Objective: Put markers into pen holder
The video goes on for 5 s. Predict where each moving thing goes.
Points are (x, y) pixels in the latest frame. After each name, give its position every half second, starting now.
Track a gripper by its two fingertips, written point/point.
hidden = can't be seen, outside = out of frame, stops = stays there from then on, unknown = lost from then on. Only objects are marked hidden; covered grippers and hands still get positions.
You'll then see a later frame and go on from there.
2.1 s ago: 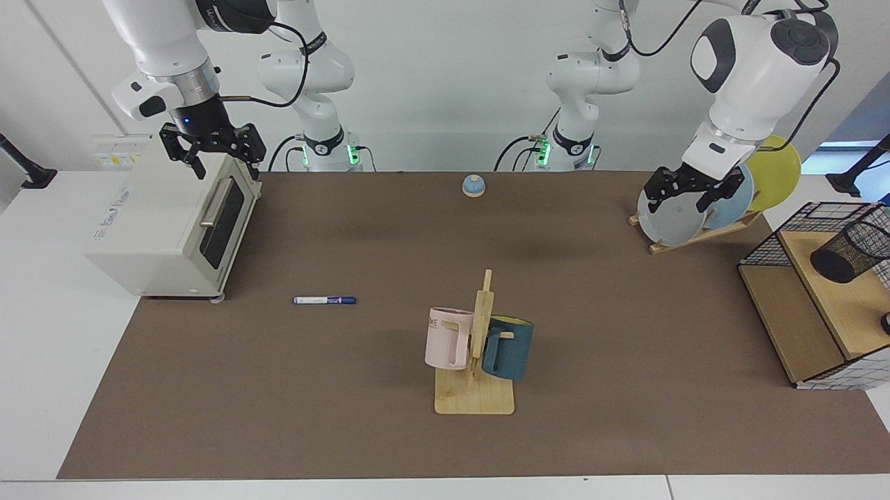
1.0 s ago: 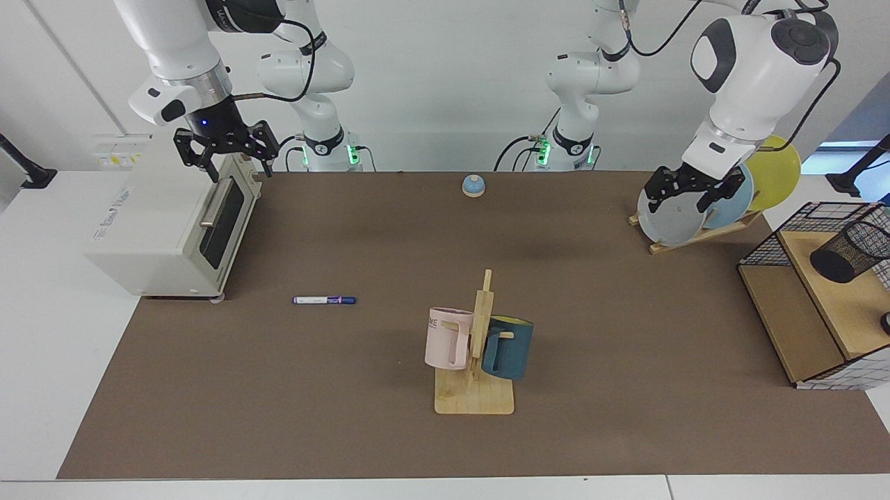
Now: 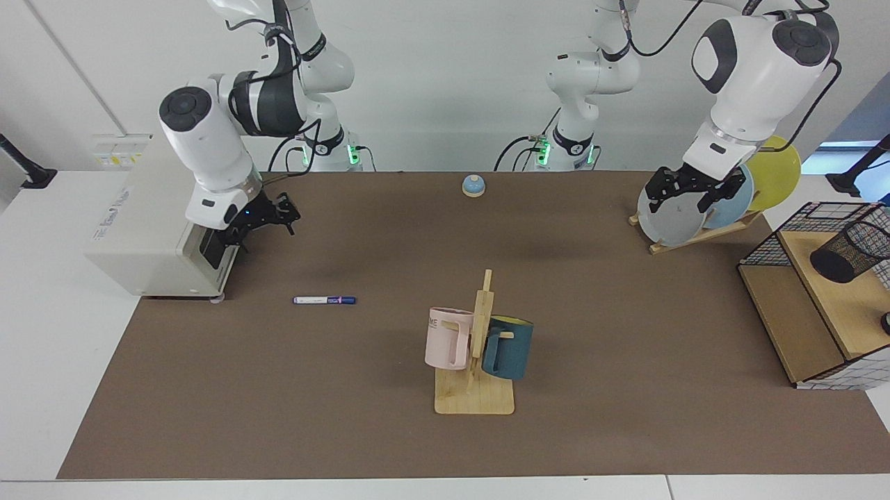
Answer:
white marker with blue cap: (324, 300) (324, 300) (324, 300) (324, 300) (327, 300) (360, 293) (445, 260) (514, 230) (540, 222) (549, 217) (548, 218)
robot's left gripper: (654, 210)/(699, 210) (655, 220)/(701, 220) (653, 230)/(699, 232) (653, 226)/(700, 236) (654, 222)/(700, 240) (658, 217)/(698, 245) (662, 214)/(684, 249) (646, 214)/(649, 248) (606, 212)/(606, 246) (583, 213)/(580, 246) (577, 213)/(569, 241)
robot's right gripper: (248, 249)/(290, 232) (271, 295)/(295, 264) (299, 306)/(315, 275) (301, 316)/(315, 285) (303, 309)/(308, 298) (339, 296)/(342, 290) (435, 266)/(436, 260) (492, 235)/(493, 230) (518, 225)/(519, 219) stops

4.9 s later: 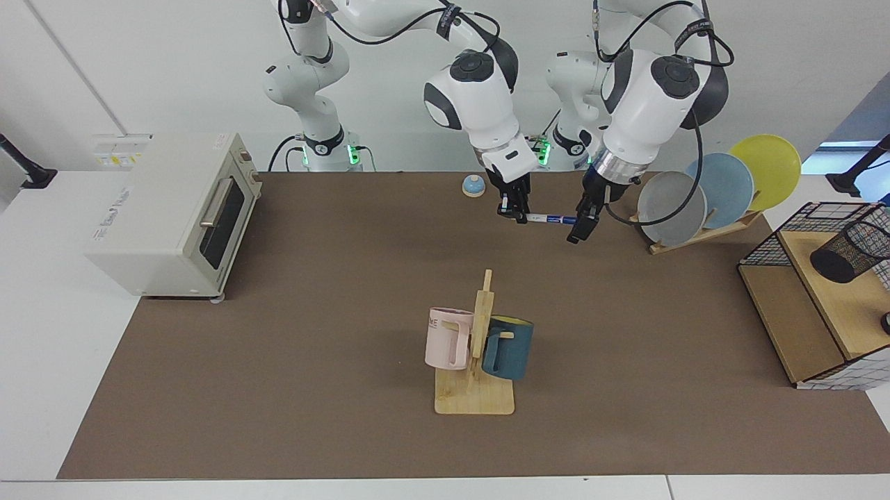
white marker with blue cap: (548, 218) (548, 218) (548, 217) (606, 222) (702, 221) (795, 210) (861, 216) (884, 232) (882, 242) (866, 246) (864, 244)
robot's left gripper: (579, 213)/(571, 241) (563, 223)/(560, 230) (563, 222)/(560, 228) (624, 224)/(623, 230) (727, 216)/(730, 223) (824, 192)/(828, 199) outside outside outside outside (833, 225)/(872, 263)
robot's right gripper: (523, 222)/(525, 217) (523, 223)/(525, 217) (520, 226)/(524, 215) (461, 241)/(476, 208) (307, 244)/(339, 212) (237, 222)/(287, 203) (227, 216)/(279, 205) (233, 201)/(283, 194) (214, 193)/(264, 189) stops

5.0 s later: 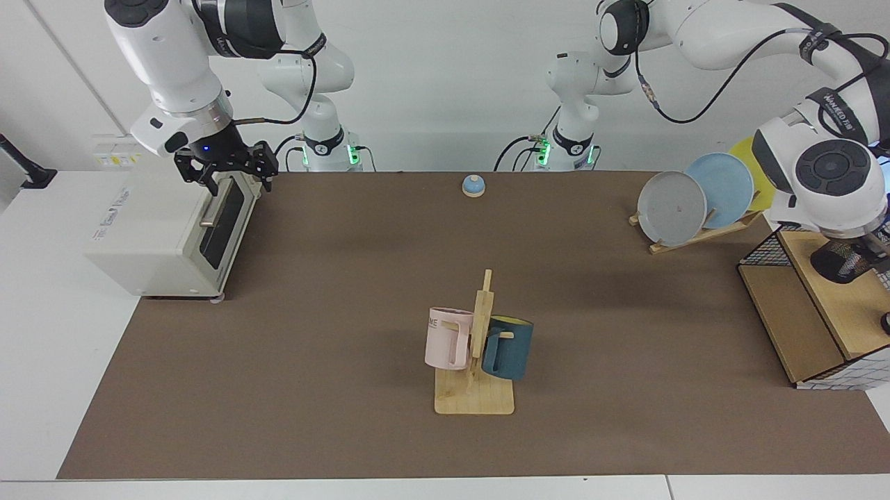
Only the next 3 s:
robot's left gripper: (843, 224)/(882, 262) (729, 234)/(772, 260) (646, 236)/(687, 252) (641, 252)/(685, 261) (661, 223)/(708, 228) (662, 195)/(707, 199) (660, 197)/(708, 201)

